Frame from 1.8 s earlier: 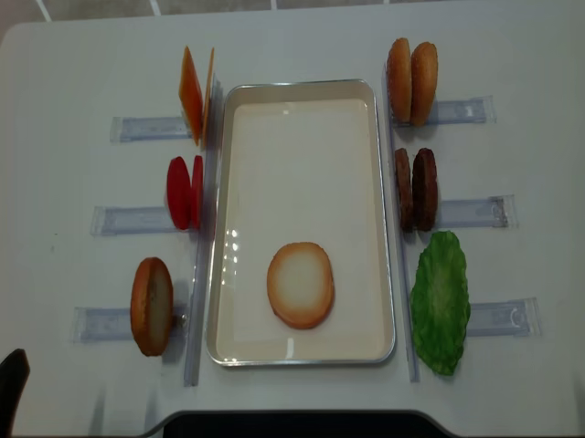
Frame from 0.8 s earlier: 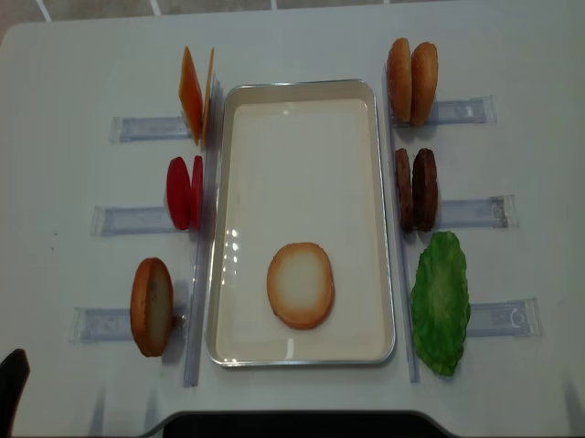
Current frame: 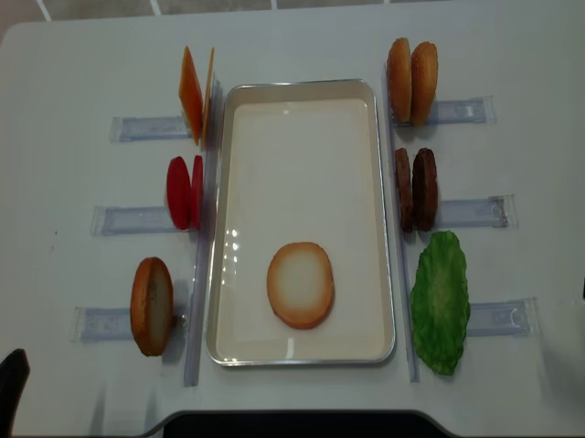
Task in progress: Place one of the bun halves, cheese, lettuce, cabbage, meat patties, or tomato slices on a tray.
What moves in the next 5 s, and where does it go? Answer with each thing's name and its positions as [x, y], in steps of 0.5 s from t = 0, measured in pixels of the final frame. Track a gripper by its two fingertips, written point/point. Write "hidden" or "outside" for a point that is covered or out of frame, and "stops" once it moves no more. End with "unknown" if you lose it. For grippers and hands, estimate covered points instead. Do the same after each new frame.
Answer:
green lettuce leaf: [446, 300] [446, 300] [446, 300] [446, 300] [446, 300] [446, 300] [446, 300] [446, 300] [446, 300] [446, 293] [446, 283]
right black gripper: outside outside outside [534, 284]/[572, 292] [467, 283]/[524, 290] [442, 284]/[503, 290] [436, 287]/[495, 292] [438, 289]/[485, 293] [446, 290]/[469, 293] [451, 283]/[462, 285] [452, 272]/[462, 274]

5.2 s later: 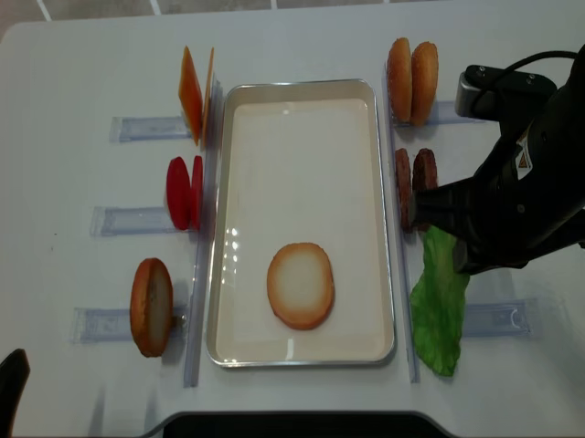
green lettuce leaf: [446, 279] [394, 249] [342, 230] [287, 248] [275, 255] [273, 261] [272, 266] [275, 270] [277, 274] stops
right black gripper: [452, 268]/[462, 270] [402, 241]/[411, 243] [348, 224]/[357, 227] [287, 240]/[296, 243] [274, 249]/[282, 252] [272, 256]/[280, 258] [273, 261]/[281, 263] [278, 263]/[287, 265] [284, 266]/[292, 267] [286, 266]/[298, 268] [287, 266]/[305, 268]

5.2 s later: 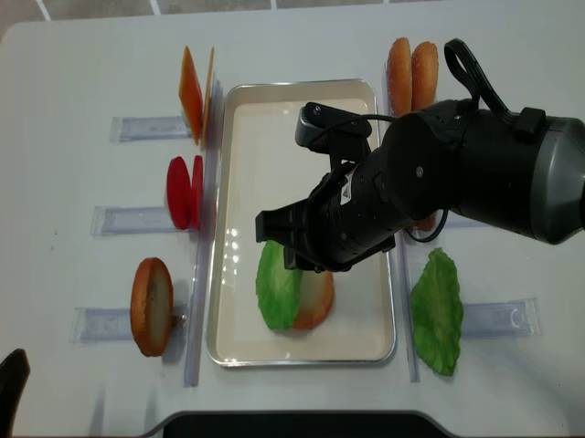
right black gripper: [287, 266]/[307, 268] [289, 265]/[337, 272] [306, 269]/[359, 273] [326, 244]/[380, 240] [356, 210]/[411, 201] [420, 151]/[477, 148] [501, 105]/[555, 110] [542, 105]/[582, 110] outside outside outside

